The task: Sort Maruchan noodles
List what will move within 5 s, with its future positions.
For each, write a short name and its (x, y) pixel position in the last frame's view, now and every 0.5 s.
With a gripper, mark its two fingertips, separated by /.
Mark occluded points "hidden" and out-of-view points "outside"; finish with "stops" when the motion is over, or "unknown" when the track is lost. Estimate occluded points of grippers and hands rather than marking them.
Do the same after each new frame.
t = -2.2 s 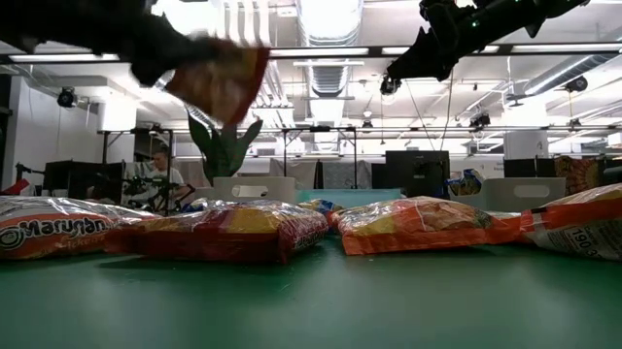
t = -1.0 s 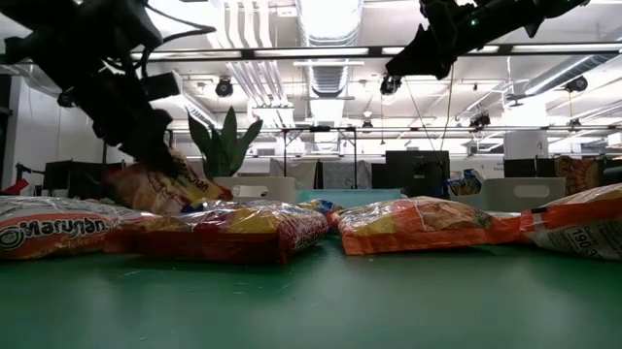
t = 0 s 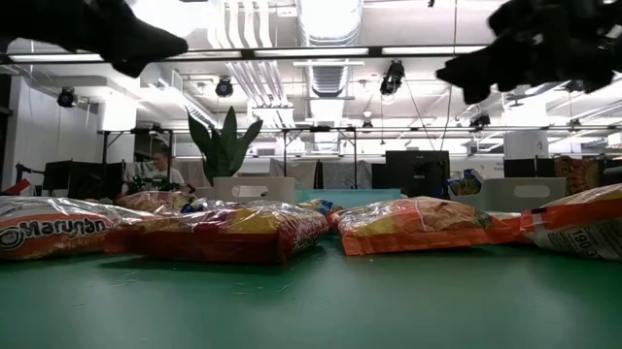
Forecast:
red noodle packet: (161, 207) (161, 207) (161, 207) (161, 207) (161, 207) (161, 207) (161, 207) (157, 207) (185, 184) (238, 202) (238, 202)
robot's left gripper: (183, 46)/(182, 44) (174, 59)/(174, 59) (180, 33)/(180, 33) (182, 19)/(182, 19) (168, 130)/(169, 129) (145, 156)/(164, 152) (154, 192)/(169, 188) (161, 205)/(170, 203) (197, 160)/(197, 160) (232, 62)/(232, 62) (239, 106)/(239, 106)
robot's right gripper: (449, 61)/(441, 68) (491, 54)/(480, 62) (484, 52)/(476, 68) (476, 65)/(471, 80) (476, 81)/(470, 96) (482, 74)/(475, 91) (475, 41)/(468, 57) (456, 2)/(450, 18) (435, 18)/(431, 31) (429, 23)/(425, 35) (426, 29)/(423, 40)

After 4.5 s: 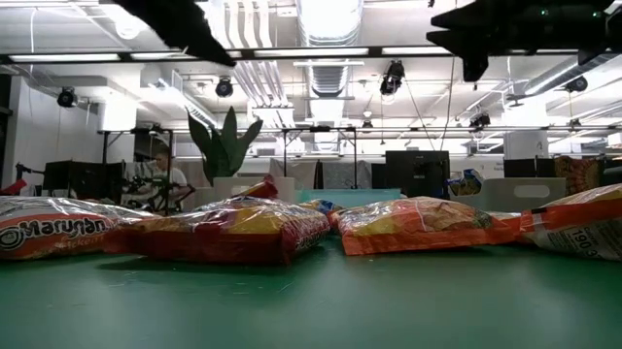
red noodle packet: (238, 202) (238, 202) (238, 202) (238, 202) (228, 192) (226, 123) (228, 69) (243, 100) (261, 146) (285, 165) (287, 172)
robot's left gripper: (232, 62)/(232, 62) (239, 106)/(239, 106) (260, 159)/(266, 158) (256, 183)/(266, 198) (243, 180)/(244, 181) (223, 80)/(223, 80) (225, 24)/(225, 24) (245, 57)/(245, 57) (268, 115)/(268, 115) (286, 132)/(286, 132) (273, 122)/(281, 124)
robot's right gripper: (429, 23)/(425, 35) (426, 29)/(423, 40) (422, 36)/(420, 46) (421, 39)/(419, 49) (420, 42)/(418, 52) stops

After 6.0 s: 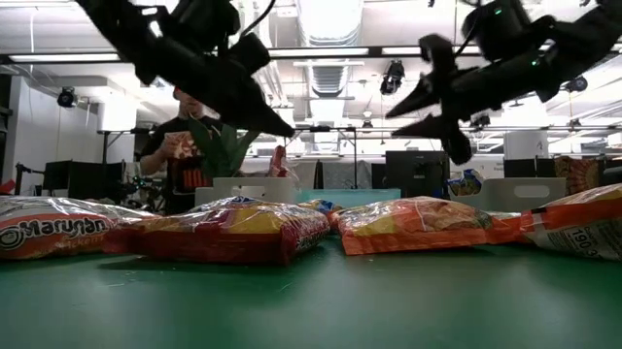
blue noodle packet: (328, 214) (328, 214) (328, 216) (329, 216) (333, 213) (336, 202) (338, 160) (372, 130) (463, 122) (502, 156) (503, 184)
robot's left gripper: (291, 132)/(291, 132) (308, 184)/(308, 184) (302, 216)/(302, 216) (299, 223)/(299, 223) (300, 221)/(300, 221) (301, 194)/(301, 194) (285, 114)/(285, 114) (259, 36)/(259, 36) (257, 32)/(257, 32) (257, 32)/(257, 32) (256, 39)/(256, 39)
robot's right gripper: (386, 120)/(391, 134) (374, 167)/(383, 177) (356, 200)/(378, 215) (326, 206)/(351, 229) (314, 201)/(328, 221) (319, 204)/(323, 210) (324, 171)/(326, 176) (358, 109)/(361, 112) (461, 105)/(466, 103) (495, 138)/(500, 136) (493, 169)/(498, 167)

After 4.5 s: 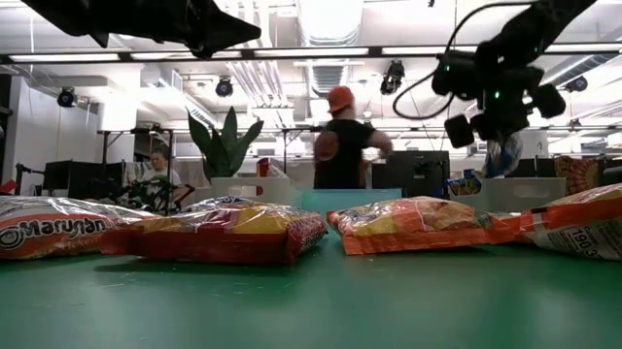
blue noodle packet: (502, 156) (503, 184) (503, 191) (505, 191) (508, 190) (512, 190) stops
robot's left gripper: (257, 32)/(257, 32) (256, 39)/(256, 39) (256, 39)/(256, 39) (256, 38)/(256, 38) (257, 41)/(257, 41) (266, 60)/(266, 60) stops
robot's right gripper: (495, 138)/(500, 136) (493, 169)/(498, 167) (489, 185)/(496, 183) (477, 182)/(492, 178) (460, 149)/(474, 150) (423, 133)/(435, 140) (403, 119)/(411, 131) (402, 133)/(410, 142) (401, 151)/(405, 169) (377, 164)/(374, 184) (380, 177)/(377, 197)

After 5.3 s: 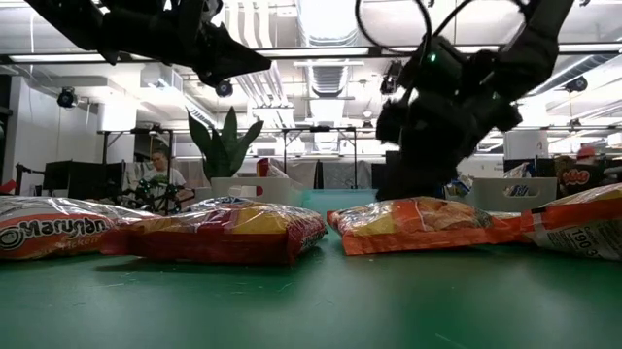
orange noodle packet: (423, 226) (411, 218) (399, 212) (390, 218) (388, 219) (388, 219) (386, 219) (384, 218) (381, 214) (369, 200) (356, 162)
robot's left gripper: (267, 63)/(267, 63) (267, 60)/(267, 60) (268, 58)/(268, 58) (288, 78)/(288, 70) (317, 119)/(317, 109) (333, 154)/(333, 153) (337, 204)/(337, 204) (330, 225)/(330, 225) (331, 226)/(331, 226) (325, 200)/(325, 200) (301, 86)/(301, 86)
robot's right gripper: (380, 203)/(378, 221) (368, 218)/(364, 232) (361, 195)/(361, 196) (354, 133)/(354, 133) (388, 174)/(388, 174) (395, 177)/(405, 190) (384, 184)/(409, 214) (349, 188)/(369, 228) (343, 190)/(352, 219) (345, 186)/(347, 197) (340, 127)/(341, 133)

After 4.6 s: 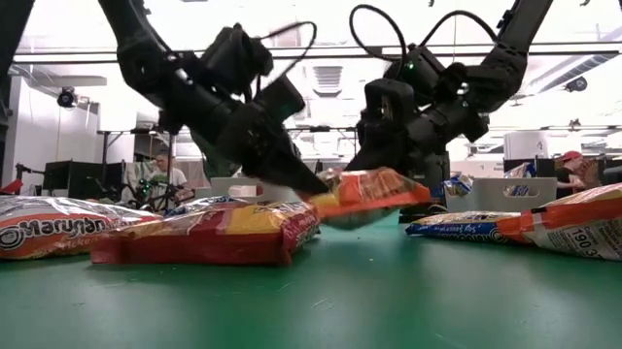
orange noodle packet: (366, 197) (353, 154) (340, 110) (332, 93) (358, 116) (383, 134) (381, 150) (380, 172) (384, 190) stops
robot's left gripper: (323, 186)/(323, 186) (289, 55)/(289, 55) (239, 6)/(239, 6) (231, 25)/(231, 25) (233, 41)/(233, 41) stops
robot's right gripper: (343, 177)/(345, 187) (340, 114)/(342, 120) (349, 87)/(352, 91) (335, 69)/(339, 73) (365, 103)/(371, 102) (382, 119)/(388, 118) (380, 125)/(386, 124) (379, 158)/(384, 156) (380, 170)/(385, 168) (378, 190)/(388, 186) (375, 169)/(395, 162)

